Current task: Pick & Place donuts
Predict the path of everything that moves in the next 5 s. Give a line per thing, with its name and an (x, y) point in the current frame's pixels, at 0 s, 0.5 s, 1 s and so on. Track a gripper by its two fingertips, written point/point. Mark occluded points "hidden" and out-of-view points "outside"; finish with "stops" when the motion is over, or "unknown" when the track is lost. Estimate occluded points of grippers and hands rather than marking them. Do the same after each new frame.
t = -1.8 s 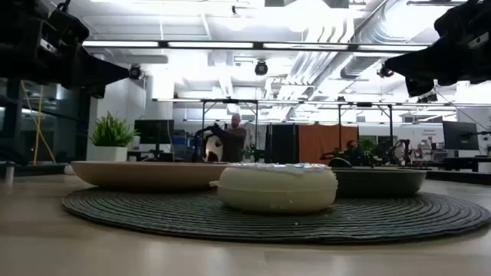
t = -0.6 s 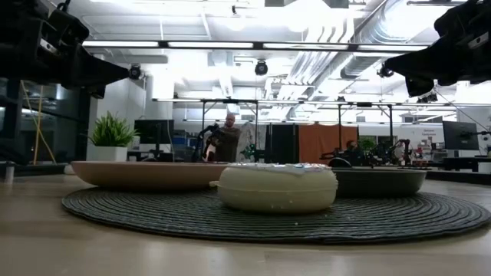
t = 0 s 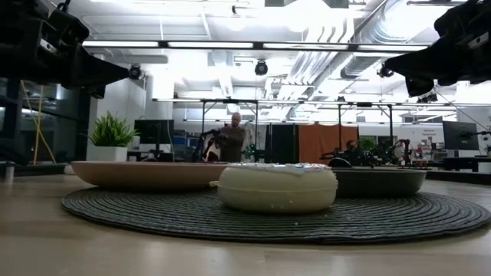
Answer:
robot's left gripper: (129, 74)/(129, 73) (129, 73)/(129, 73) (130, 74)/(130, 74) (136, 79)/(136, 78) (126, 59)/(127, 59) (119, 21)/(119, 21) (134, 20)/(136, 15) (147, 54)/(147, 53) (118, 84)/(114, 85) (90, 116)/(84, 123) (85, 134)/(78, 144)

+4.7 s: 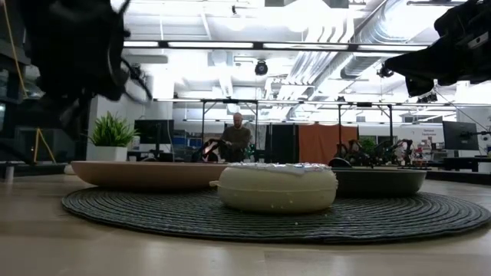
robot's left gripper: (87, 127)/(80, 136) (90, 137)/(86, 146) (86, 142)/(89, 150) (86, 152)/(91, 158) (89, 146)/(103, 159) (90, 144)/(102, 159) (76, 152)/(88, 169) (79, 148)/(89, 166) (78, 153)/(88, 170) (70, 157)/(78, 172) (71, 162)/(76, 171)

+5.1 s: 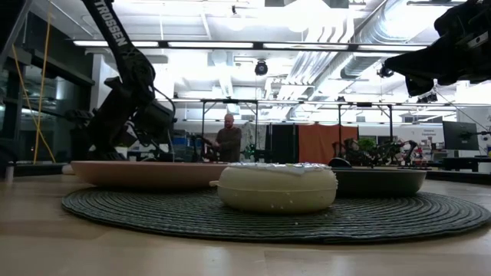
small cream and orange donut: (75, 169) (79, 166) (83, 164) (104, 156) (165, 128) (231, 96) (255, 93) (278, 90) (288, 125) (285, 155) (280, 165)
robot's left gripper: (71, 163)/(75, 171) (71, 165)/(73, 168) (82, 158)/(83, 161) (105, 149)/(106, 151) (168, 123)/(169, 125) (229, 91)/(229, 92) (266, 57)/(264, 58) (276, 78)/(273, 80) (273, 130)/(270, 134) (280, 144)/(274, 151) (281, 138)/(270, 151)

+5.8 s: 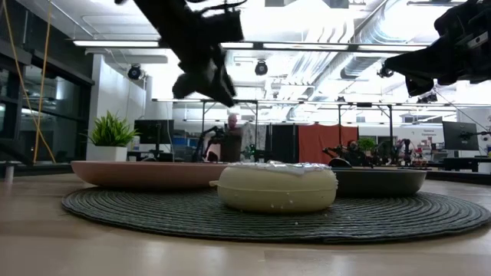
robot's left gripper: (233, 94)/(231, 102) (181, 82)/(187, 83) (157, 78)/(166, 76) (126, 108)/(136, 103) (99, 147)/(112, 141) (96, 165)/(109, 161) (105, 170)/(117, 165) (104, 171)/(117, 166) (109, 171)/(121, 164) (111, 169)/(122, 163) (120, 164)/(123, 162)

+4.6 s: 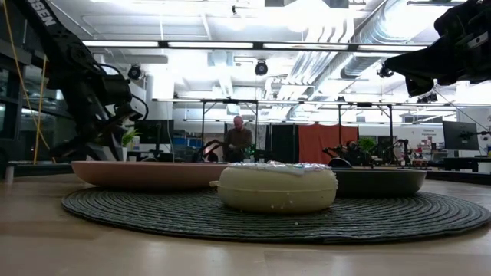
green sprinkled donut: hidden hidden (157, 134) (193, 97) (236, 62) (261, 92) (282, 117) (299, 138) (292, 153) (279, 163) (278, 163)
robot's left gripper: (112, 168)/(121, 163) (124, 161)/(127, 159) (156, 132)/(157, 130) (192, 97)/(194, 94) (233, 66)/(234, 63) (258, 92)/(260, 88) (293, 105)/(296, 101) (293, 132)/(296, 129) (282, 149)/(286, 146) (273, 160)/(278, 158) (269, 162)/(283, 155)

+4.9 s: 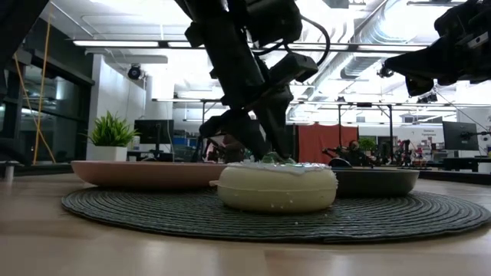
robot's left gripper: (269, 162)/(283, 156) (263, 163)/(278, 156) (269, 111)/(281, 106) (262, 90)/(273, 88) (245, 106)/(254, 104) (247, 113)/(253, 108) (232, 132)/(242, 119) (229, 152)/(241, 136) (238, 156)/(253, 140) (239, 168)/(255, 151) (239, 166)/(255, 148)

